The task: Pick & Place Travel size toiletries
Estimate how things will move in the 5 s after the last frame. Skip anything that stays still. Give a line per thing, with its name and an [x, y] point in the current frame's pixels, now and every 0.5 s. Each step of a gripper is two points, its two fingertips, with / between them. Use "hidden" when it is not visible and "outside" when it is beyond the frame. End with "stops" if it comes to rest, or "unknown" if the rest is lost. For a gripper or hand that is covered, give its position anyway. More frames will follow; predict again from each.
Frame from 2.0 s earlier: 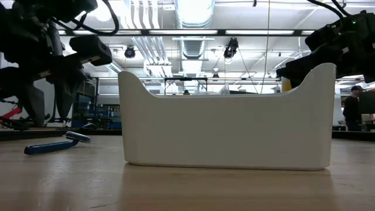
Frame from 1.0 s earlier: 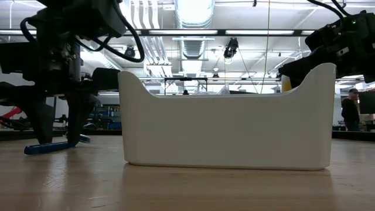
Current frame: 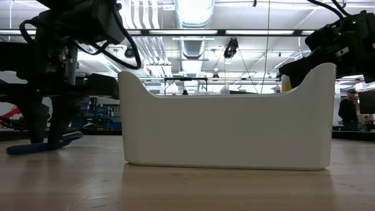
blue razor: [45, 145] [59, 122] [73, 72] [104, 28] [154, 20] [182, 19] [199, 23] [215, 31] hidden hidden hidden
robot's left gripper: [46, 151]/[32, 152] [65, 139]/[57, 139] [80, 64]/[69, 61] [111, 8]/[102, 2] [187, 4]/outside [201, 9]/[200, 6] [207, 10]/[206, 6] [228, 45]/[228, 43] [230, 88]/[230, 87] [220, 117]/[220, 118] [220, 121]/[219, 122]

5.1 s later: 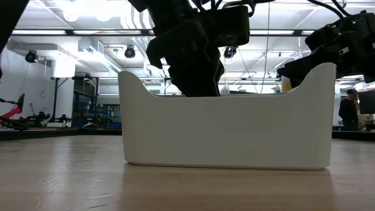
robot's left gripper: [220, 121]/[220, 122] [222, 120]/[220, 122] [225, 106]/[223, 107] [209, 78]/[202, 76] [134, 73]/[115, 70] [57, 103]/[23, 104] outside outside outside outside outside

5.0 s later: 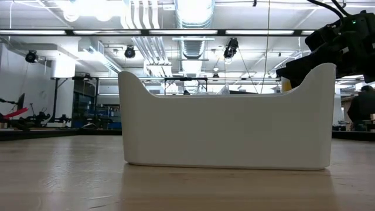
robot's left gripper: outside outside outside outside outside outside outside [73, 129]/[17, 141] [103, 82]/[51, 85] [124, 42]/outside [90, 77]/[67, 42]

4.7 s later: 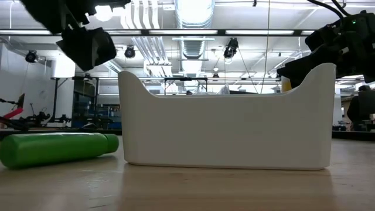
green bottle: [59, 149] [59, 149] [59, 149] [59, 149] [59, 149] [59, 149] [59, 149] [61, 149] [62, 149] [48, 146] [49, 146]
robot's left gripper: [92, 64]/[66, 28] [89, 79]/[67, 44] [85, 106]/[61, 79] [90, 88]/[52, 71] [93, 86]/[72, 70] [82, 96]/[57, 80] [84, 89]/[56, 65] [78, 127]/[49, 119] [70, 152]/[36, 157] [61, 142]/[21, 151] [61, 133]/[16, 141]

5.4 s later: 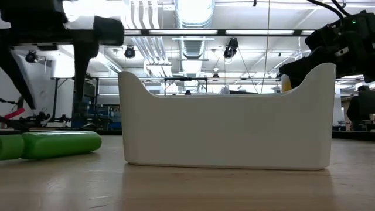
green bottle: [49, 145] [49, 145] [49, 145] [49, 145] [49, 145] [48, 145] [46, 145] [45, 136] [89, 70] hidden hidden
robot's left gripper: [82, 99]/[36, 105] [92, 94]/[60, 105] [92, 94]/[61, 106] [81, 122]/[51, 134] [86, 143]/[55, 152] [90, 144]/[56, 154] [81, 147]/[56, 153] [80, 142]/[52, 148] [115, 89]/[81, 98] [161, 1]/outside outside

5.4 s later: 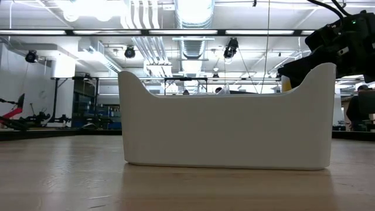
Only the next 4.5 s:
green bottle: hidden [211, 8] [207, 27] [202, 43] [199, 45] [198, 44] [195, 42] [193, 42] [189, 44] [187, 45]
robot's left gripper: outside outside [203, 43]/[200, 38] [200, 54]/[199, 51] [196, 54]/[195, 52] [194, 58]/[195, 55] [194, 55]/[195, 49] [185, 56]/[185, 46] stops
robot's right gripper: [283, 67]/[278, 70] [284, 66]/[277, 71] [285, 66]/[276, 71] [280, 66]/[273, 70] [281, 74]/[275, 77] [278, 50]/[274, 54] [251, 36]/[245, 40] [212, 37]/[203, 36] [196, 48]/[186, 45] [200, 41]/[194, 40]

